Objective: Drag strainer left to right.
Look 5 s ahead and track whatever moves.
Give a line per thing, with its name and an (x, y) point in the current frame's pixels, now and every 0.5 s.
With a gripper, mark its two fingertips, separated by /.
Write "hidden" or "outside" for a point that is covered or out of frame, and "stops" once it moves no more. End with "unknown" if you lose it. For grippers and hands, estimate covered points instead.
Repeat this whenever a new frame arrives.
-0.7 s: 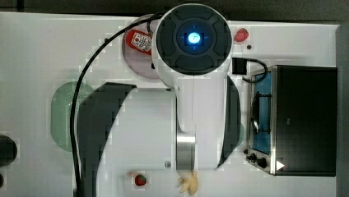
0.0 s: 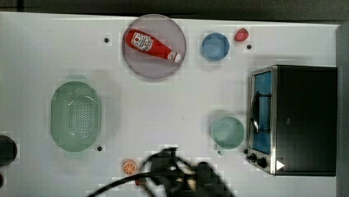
green oval strainer: (76, 116) (76, 116) (76, 116) (76, 116) (78, 117) (87, 115) (101, 113) (123, 113) (146, 113) (170, 117) (183, 118)
gripper: (200, 195)/(170, 158) (108, 141)/(78, 119) (80, 142)/(61, 122) (77, 131)/(70, 106) (91, 130)/(88, 108) (105, 132)/(105, 110) (116, 128)/(117, 106) (140, 128)/(142, 106) (161, 126)/(163, 105) (182, 132)/(184, 110) (194, 131)/(196, 110)

